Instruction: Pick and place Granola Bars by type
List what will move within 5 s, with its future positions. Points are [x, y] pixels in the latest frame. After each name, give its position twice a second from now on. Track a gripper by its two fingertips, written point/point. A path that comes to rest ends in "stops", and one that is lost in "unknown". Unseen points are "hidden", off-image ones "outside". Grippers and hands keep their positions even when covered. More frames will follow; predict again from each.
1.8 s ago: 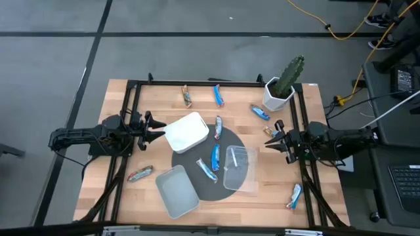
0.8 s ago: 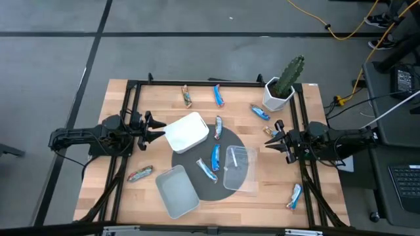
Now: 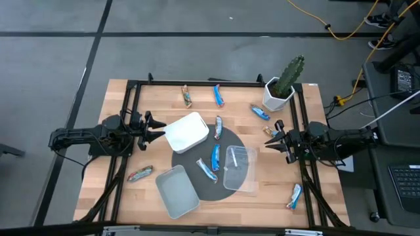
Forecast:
robot's left gripper: [167, 126]/[166, 133] [166, 121]/[166, 129] [166, 120]/[166, 128] [166, 120]/[166, 128] [166, 119]/[166, 127] [165, 117]/[166, 124] stops
robot's right gripper: [266, 146]/[265, 144] [266, 146]/[265, 144] [266, 146]/[265, 144] [263, 135]/[264, 132] [275, 118]/[275, 115] [281, 110]/[281, 109] [280, 113]/[281, 110] [282, 120]/[284, 117] [271, 140]/[281, 133] [269, 138]/[278, 129] [265, 138]/[270, 131]

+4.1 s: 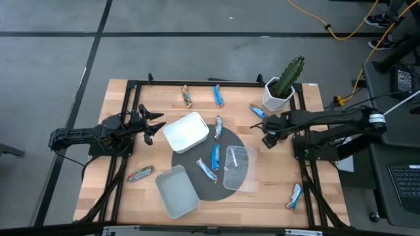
brown and silver granola bar: hidden hidden hidden [271, 134] [258, 123] [245, 112] [226, 103] [209, 97] [206, 97] [203, 99] [201, 100]
robot's left gripper: [165, 115]/[166, 123] [165, 115]/[166, 123] [165, 115]/[166, 123] [165, 115]/[166, 123] [164, 114]/[166, 121] [159, 107]/[160, 114] [171, 99]/[172, 107] [194, 98]/[197, 108] [209, 97]/[210, 107] [211, 99]/[211, 103] [210, 100]/[210, 101]
robot's right gripper: [269, 141]/[280, 134] [267, 139]/[275, 129] [265, 139]/[270, 133] [261, 133]/[262, 132] [256, 126]/[256, 125] [241, 106]/[242, 105] [214, 102]/[214, 102] [205, 94]/[205, 94] [201, 93]/[201, 92] [199, 94]/[200, 93] [203, 96]/[203, 93]

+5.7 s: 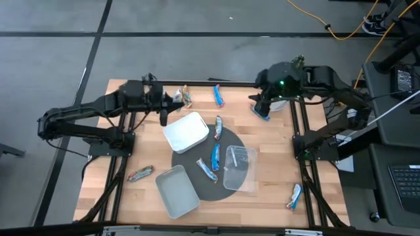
brown and silver granola bar: [178, 100] [180, 118] [187, 133] [190, 139] stops
blue granola bar: [260, 112] [260, 112] [260, 112] [260, 112] [260, 112] [260, 112] [260, 112] [260, 114] [259, 116] [248, 113] [249, 118]
robot's left gripper: [184, 105]/[184, 105] [184, 124]/[184, 124] [185, 135]/[186, 137] [191, 127]/[193, 133] [193, 120]/[195, 126] [190, 115]/[192, 122] [190, 114]/[192, 121] [190, 114]/[193, 121] [191, 112]/[194, 119] [190, 106]/[193, 113] [189, 103]/[192, 111]
robot's right gripper: [250, 98]/[254, 88] [251, 109]/[256, 102] [251, 107]/[256, 99] [253, 101]/[257, 94] [249, 104]/[257, 93] [258, 111]/[265, 100] [249, 109]/[257, 98] [255, 119]/[261, 108] [255, 119]/[256, 117] [242, 112]/[243, 111] [252, 119]/[252, 117]

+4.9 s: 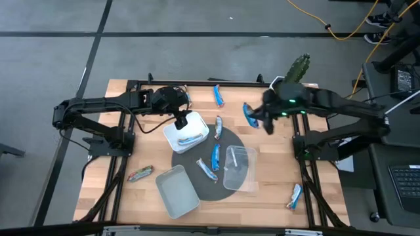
blue granola bar: [250, 115] [242, 133] [237, 149] hidden [237, 169] stops
robot's right gripper: [249, 117]/[249, 116] [251, 128]/[251, 127] [237, 152]/[237, 150] [237, 164]/[237, 162] [236, 165]/[237, 163] [240, 172]/[247, 169] [276, 200]/[283, 199] [289, 190]/[295, 189] [290, 199]/[302, 195] [290, 196]/[299, 192] [279, 192]/[281, 191]

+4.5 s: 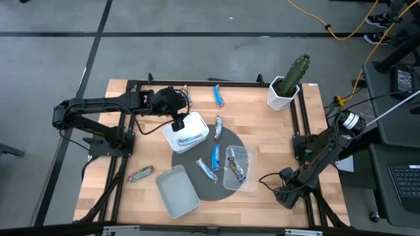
green, red and silver granola bar: hidden hidden hidden [252, 107] [227, 103] [212, 99] [210, 96] [209, 97] [188, 93] [186, 125] [184, 169]
robot's left gripper: [187, 106]/[189, 113] [187, 106]/[189, 114] [191, 105]/[193, 114] [191, 101]/[192, 110] [203, 93]/[204, 106] [208, 89]/[209, 102] [208, 89]/[209, 96] [209, 94]/[209, 95] [186, 84]/[186, 85] [187, 118]/[187, 118] [193, 170]/[193, 171]
robot's right gripper: [290, 196]/[299, 192] [279, 192]/[281, 191] [264, 140]/[265, 139] [244, 106]/[244, 105] [212, 103]/[212, 101] [208, 100]/[208, 99] [206, 98]/[206, 97] [203, 101]/[204, 97] [227, 99]/[230, 89] [246, 96]/[251, 86] [244, 102]/[246, 91]

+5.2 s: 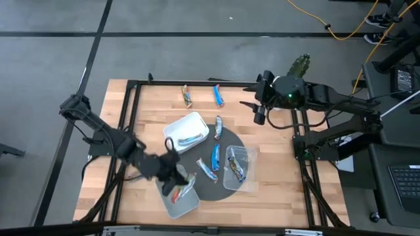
green, red and silver granola bar: [183, 187] [178, 188] [173, 189] [173, 187] [174, 185] stops
green and red granola bar: [140, 174] hidden hidden hidden hidden hidden hidden hidden hidden hidden [199, 114]
robot's left gripper: [187, 184]/[187, 184] [175, 197]/[175, 197] [175, 196]/[176, 196] [178, 184]/[179, 187] [156, 178]/[158, 185] [140, 169]/[144, 175] [136, 168]/[143, 175] [139, 175]/[140, 175] [158, 153]/[159, 153] [190, 124]/[190, 125] [203, 115]/[204, 115]
robot's right gripper: [240, 102]/[243, 91] [235, 103]/[238, 93] [233, 105]/[237, 95] [231, 108]/[235, 98] [229, 111]/[233, 102] [229, 113]/[231, 102] [229, 115]/[230, 104] [229, 115]/[230, 104] [225, 115]/[225, 105] [212, 117]/[210, 105] [203, 117]/[200, 101]

